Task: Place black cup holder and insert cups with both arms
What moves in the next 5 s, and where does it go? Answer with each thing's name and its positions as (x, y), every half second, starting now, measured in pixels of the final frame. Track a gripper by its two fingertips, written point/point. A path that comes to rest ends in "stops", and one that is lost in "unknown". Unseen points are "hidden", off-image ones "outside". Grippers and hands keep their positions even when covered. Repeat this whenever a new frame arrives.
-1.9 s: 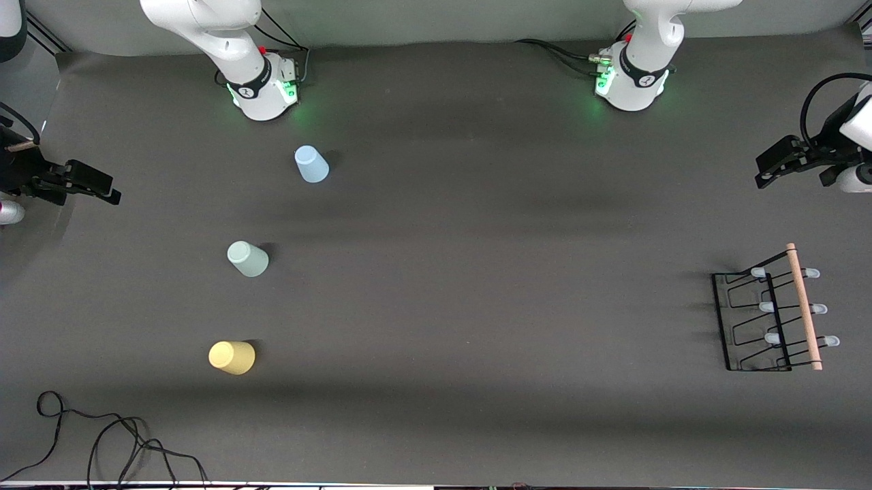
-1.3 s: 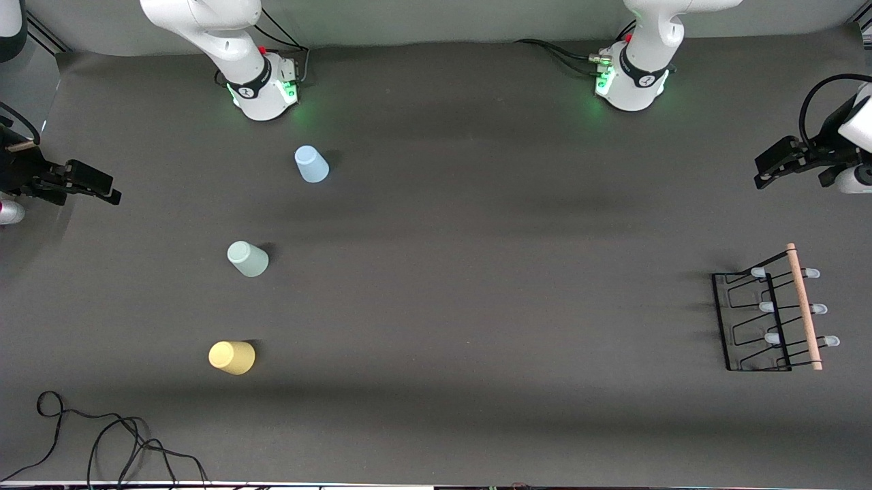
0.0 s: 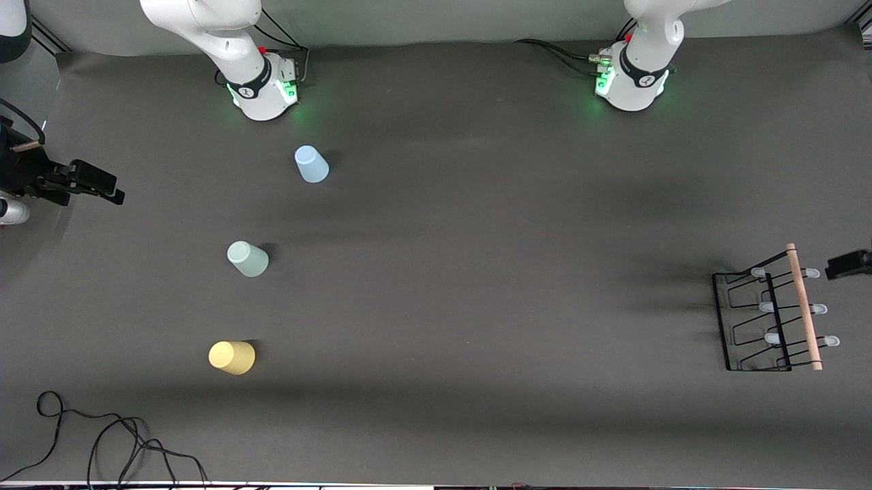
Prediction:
black wire cup holder with wooden handle: (771, 313) (771, 313) (771, 313) (771, 313) (771, 313) (775, 312) (766, 310) (671, 309) (566, 300) (504, 284) (463, 265)
robot's left gripper: (831, 273)/outside (804, 300)/(845, 300) (804, 304)/(829, 305) (806, 306)/(832, 307) (798, 309)/(824, 310) (805, 308)/(812, 308) (801, 303)/(809, 304) (689, 309)/(697, 308) (565, 288)/(572, 287) (486, 259)/(493, 259) (449, 247)/(455, 247)

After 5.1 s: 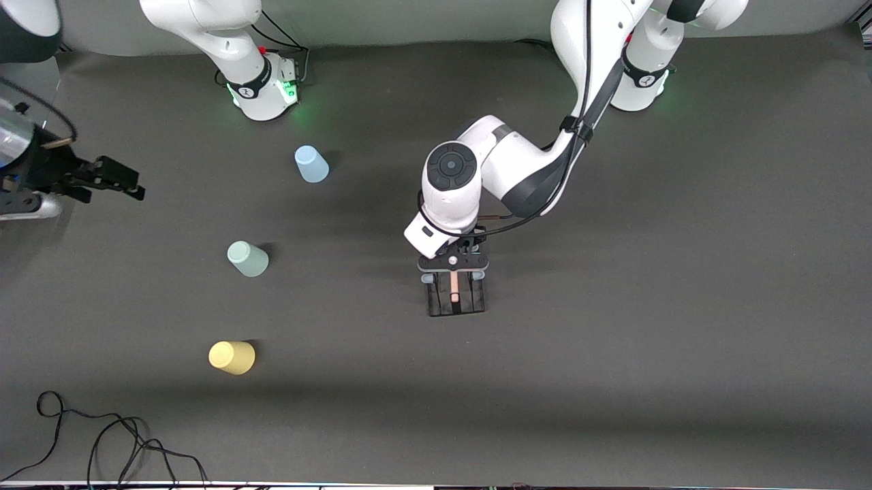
pale green cup: (247, 259) (247, 259) (247, 259) (247, 259) (247, 260) (224, 260) (174, 214) (274, 189) (377, 193) (421, 205) (423, 224)
robot's left gripper: (449, 249)/(456, 248) (443, 252)/(459, 252) (445, 265)/(490, 262) (585, 257)/(638, 251) (676, 214)/(729, 211) (719, 196)/(774, 195) (734, 196)/(789, 196) (735, 196)/(790, 195) (738, 191)/(793, 191) (750, 188)/(806, 189) (754, 177)/(810, 178)
robot's right gripper: (93, 198)/(142, 195) (126, 188)/(175, 182) (171, 229)/(212, 225) (213, 257)/(248, 253) (227, 256)/(257, 253) (207, 255)/(234, 254) (146, 204)/(178, 208) (257, 173)/(283, 191) (381, 173)/(398, 199) (412, 185)/(427, 211) (416, 205)/(429, 230)

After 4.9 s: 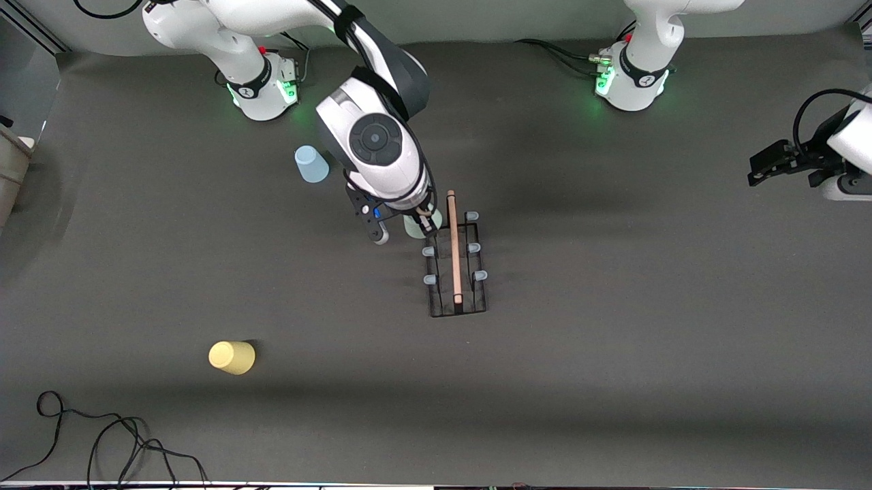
yellow cup: (232, 357) (232, 357) (232, 357) (232, 357) (232, 357) (232, 357) (232, 357) (232, 357) (232, 357) (208, 337) (174, 309)
robot's right gripper: (415, 202)/(428, 227) (418, 214)/(430, 238) (415, 206)/(433, 240) (369, 181)/(396, 219) (234, 224)/(278, 247) (107, 287)/(158, 291) (160, 341)/(203, 344) (199, 343)/(236, 346) (205, 353)/(242, 356) (215, 359)/(240, 360) (164, 328)/(194, 328)

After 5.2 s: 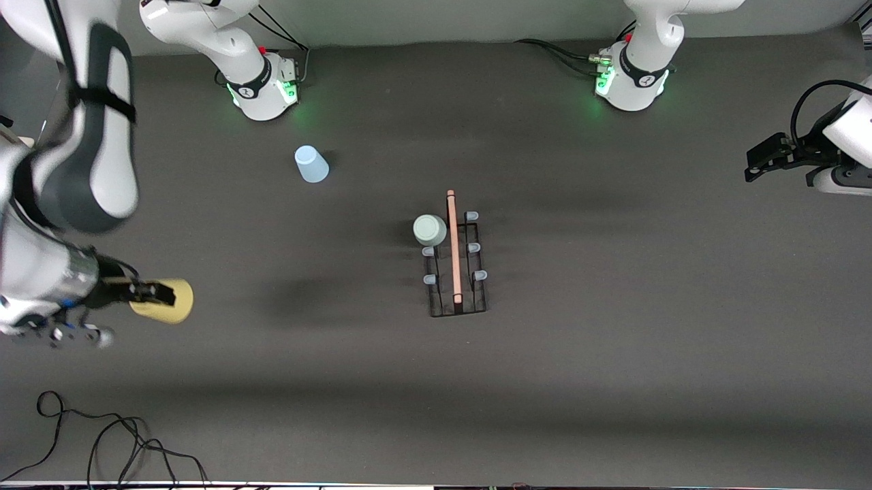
yellow cup: (162, 299) (225, 265) (350, 244) (388, 258) (419, 275) (428, 286) stops
robot's right gripper: (141, 301)/(173, 303) (198, 258)/(226, 272) (337, 228)/(354, 254) (400, 243)/(412, 271) (411, 260)/(423, 286) (416, 273)/(428, 298) (419, 276)/(433, 304) (408, 245)/(426, 284) (333, 181)/(366, 218) (209, 174)/(254, 197) (89, 188)/(140, 194)

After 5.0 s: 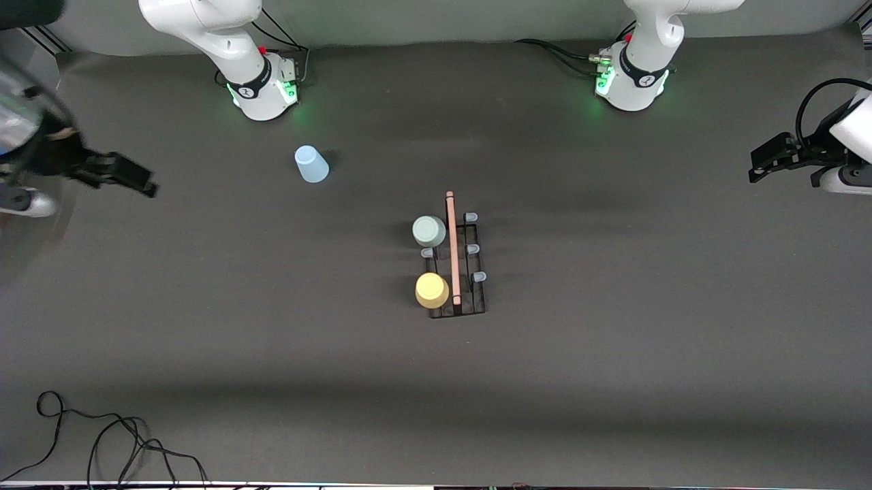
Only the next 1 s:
robot's right gripper: (99, 185)/(149, 193) (46, 203)/(100, 202) (41, 203)/(96, 202)

